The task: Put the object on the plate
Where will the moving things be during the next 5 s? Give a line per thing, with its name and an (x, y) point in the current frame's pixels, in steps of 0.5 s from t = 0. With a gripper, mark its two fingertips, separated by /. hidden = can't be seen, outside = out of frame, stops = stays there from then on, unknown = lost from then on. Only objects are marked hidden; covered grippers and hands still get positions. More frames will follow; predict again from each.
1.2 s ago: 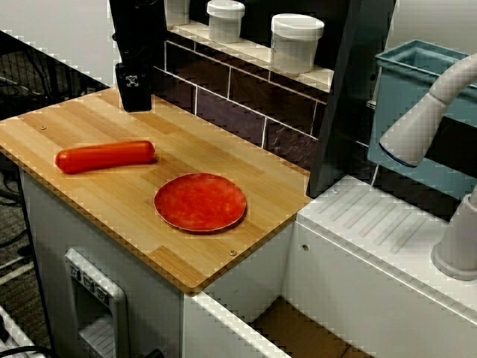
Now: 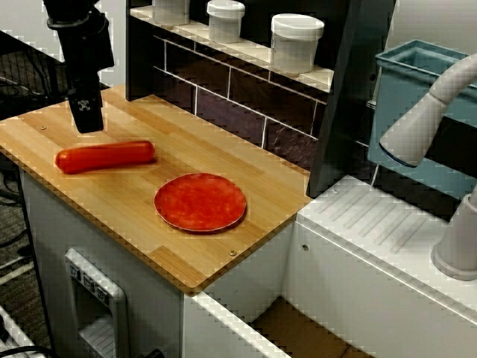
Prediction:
red toy sausage: (106, 157) (106, 157) (107, 157) (113, 163) (114, 164) (130, 163) (146, 162) (166, 165) (188, 171) (205, 177) (199, 183)
black robot gripper: (91, 131)/(93, 104) (95, 152)/(95, 124) (100, 168)/(99, 139) (101, 178)/(100, 150) (106, 180)/(104, 162) (119, 179)/(119, 161) (131, 177)/(133, 161) (150, 180)/(154, 163) (173, 185)/(177, 168) (190, 190)/(195, 174) (187, 195)/(193, 179)

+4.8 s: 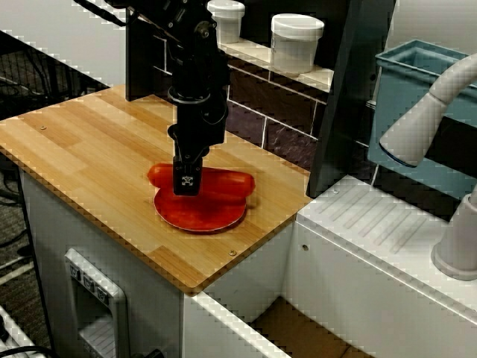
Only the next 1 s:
red toy sausage: (201, 181) (194, 186) (193, 187)

